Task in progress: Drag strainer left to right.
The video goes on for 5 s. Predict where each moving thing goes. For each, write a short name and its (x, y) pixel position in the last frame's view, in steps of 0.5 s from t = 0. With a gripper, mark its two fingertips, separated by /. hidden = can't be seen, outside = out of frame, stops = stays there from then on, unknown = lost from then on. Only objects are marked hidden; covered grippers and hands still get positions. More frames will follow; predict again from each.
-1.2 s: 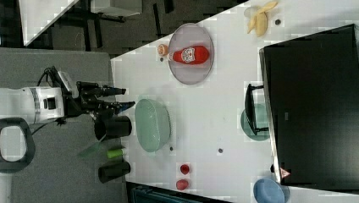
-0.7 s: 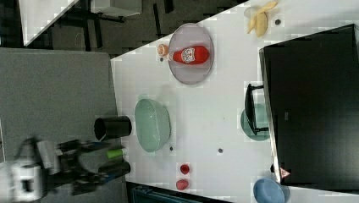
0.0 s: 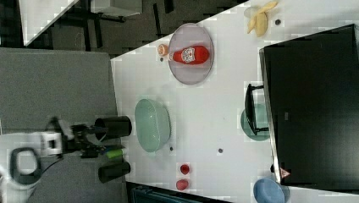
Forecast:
green oval strainer: (153, 125) (153, 125) (153, 125) (153, 125) (156, 126) (164, 126) (177, 126) (190, 123) (204, 121) (211, 120) (213, 121)
black two-finger gripper: (108, 130)/(111, 149) (134, 131)/(136, 149) (148, 127)/(150, 146) (158, 122)/(160, 142) (161, 118)/(163, 140) (169, 115)/(172, 138) (183, 112)/(185, 137) (200, 109)/(202, 135) (218, 105)/(218, 134) (227, 105)/(228, 133) (220, 113)/(224, 137)

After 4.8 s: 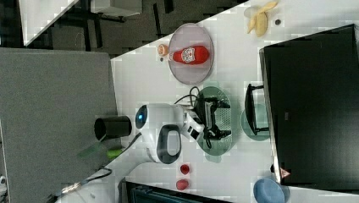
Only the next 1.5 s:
black two-finger gripper: (230, 107)/(231, 132) (188, 115)/(196, 138) (120, 114)/(136, 139) (127, 142)/(139, 169)

